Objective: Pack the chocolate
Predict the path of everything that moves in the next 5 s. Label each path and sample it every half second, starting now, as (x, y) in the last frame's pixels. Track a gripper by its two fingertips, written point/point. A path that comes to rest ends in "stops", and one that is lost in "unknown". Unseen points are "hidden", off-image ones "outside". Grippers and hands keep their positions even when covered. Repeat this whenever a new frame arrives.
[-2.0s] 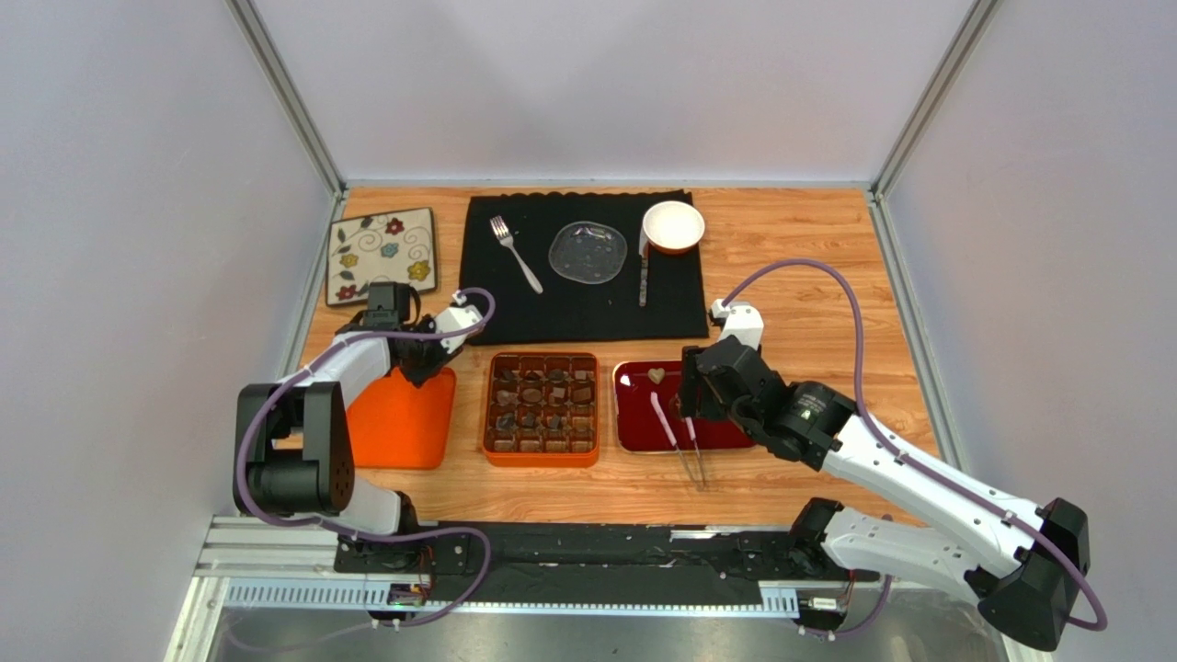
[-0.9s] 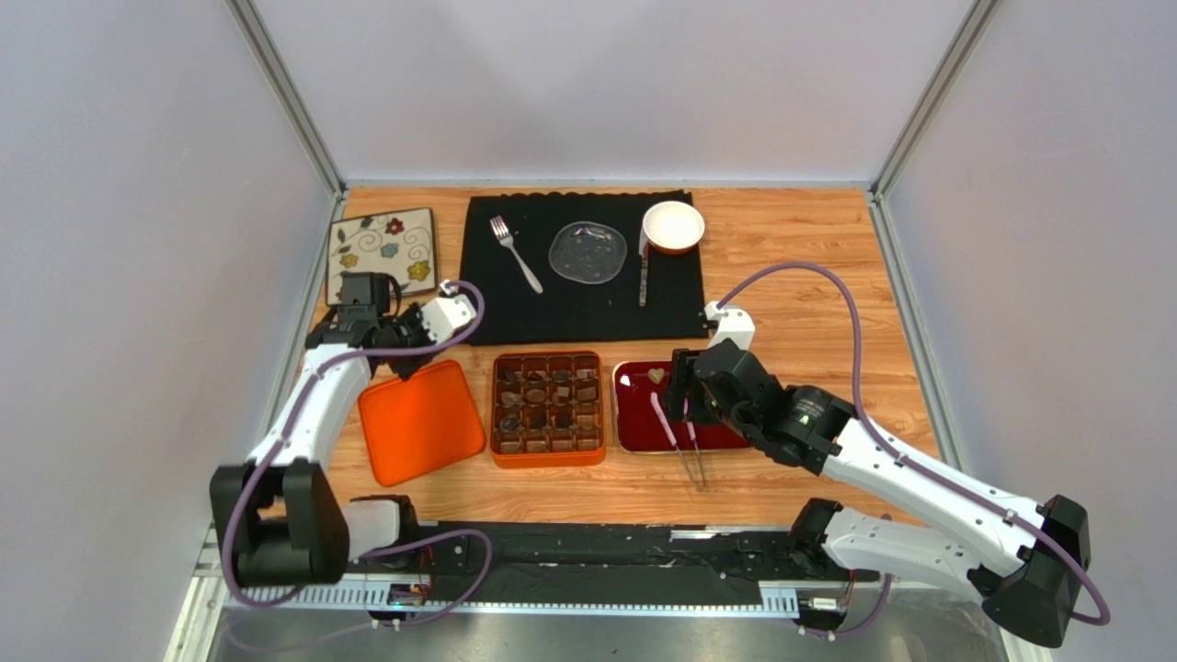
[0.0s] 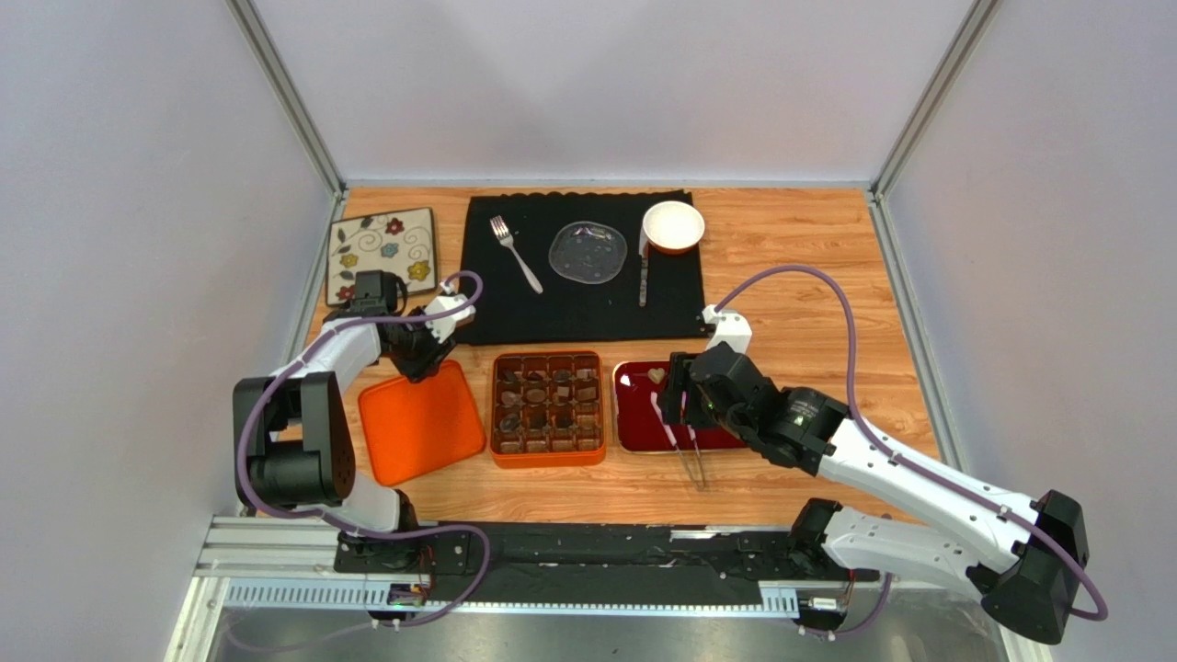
orange square lid: (421, 421) (421, 421) (421, 419) (424, 422) (392, 356) (391, 324) (373, 331) (374, 330) (378, 332) (375, 326) (386, 322)
robot's left gripper: (425, 357)/(436, 371) (426, 362)/(434, 373) (426, 360)/(428, 363) (424, 371)/(424, 371) (371, 278)/(371, 278) (352, 269)/(352, 269) (340, 280)/(340, 280) (351, 281)/(351, 281) (357, 286)/(357, 286) (354, 293)/(354, 293) (362, 315)/(373, 317)
robot's right gripper: (659, 400)/(693, 399) (660, 400)/(692, 399) (664, 401)/(695, 400) (664, 401)/(694, 401) (635, 400)/(664, 399) (543, 393)/(560, 412) (480, 322)/(471, 358) (428, 343)/(416, 387) (407, 334)/(387, 378) (406, 332)/(395, 355) (418, 317)/(410, 334)

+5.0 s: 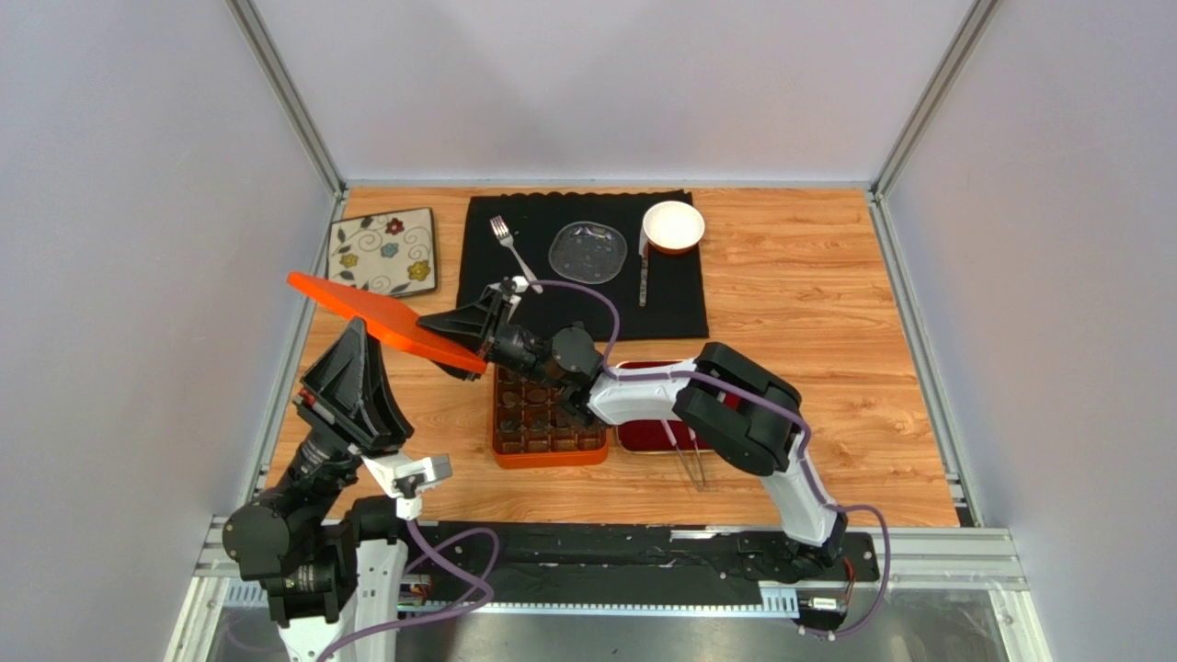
orange square lid: (386, 322) (410, 302) (502, 136) (593, 298) (565, 381) (554, 387) (557, 393) (556, 392) (572, 398) stops
robot's left gripper: (362, 315)/(373, 317) (367, 305)/(402, 325) (380, 307)/(421, 346) (414, 334)/(453, 362) (439, 372)/(469, 391) (446, 388)/(472, 403) stops
robot's right gripper: (418, 317)/(410, 334) (455, 263)/(452, 267) (555, 106)/(552, 109) (623, 275)/(622, 278) (584, 355)/(584, 357) (575, 364)/(576, 366) (576, 365)/(589, 385) (559, 366)/(598, 381) (578, 393)/(628, 397) (591, 404)/(645, 396) (647, 380)/(683, 378)

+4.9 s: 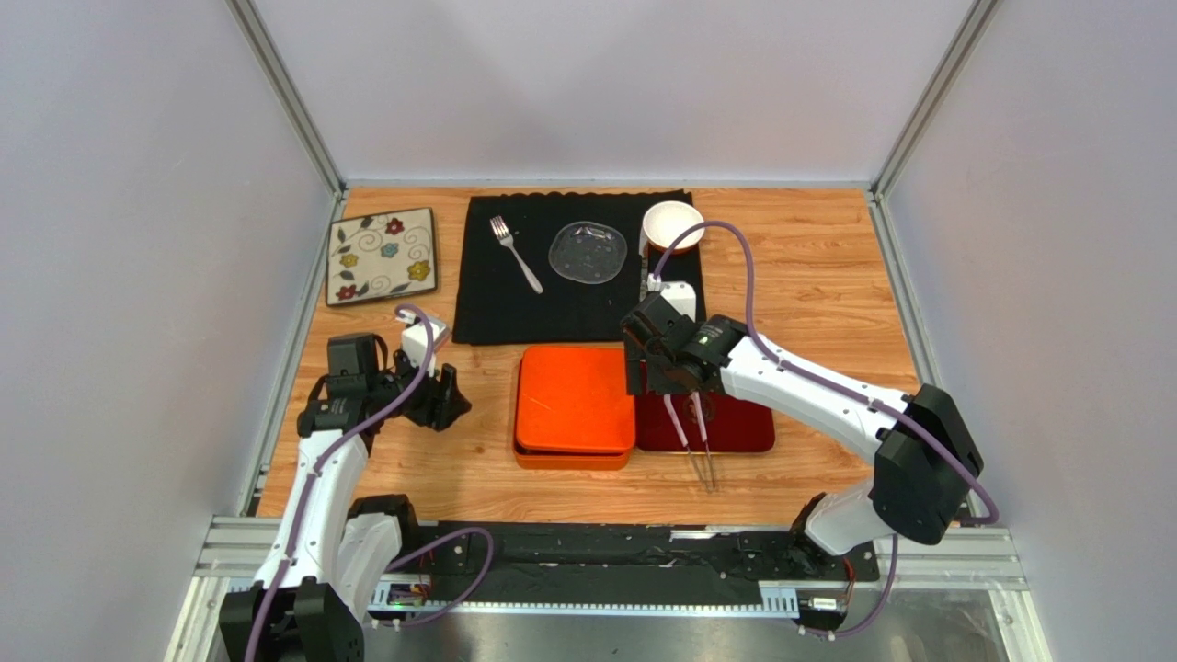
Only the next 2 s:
robot's right gripper: (639, 383)/(684, 380) (654, 379)/(665, 378) (639, 388)/(649, 387) (631, 384)/(641, 384) (624, 377)/(676, 378)

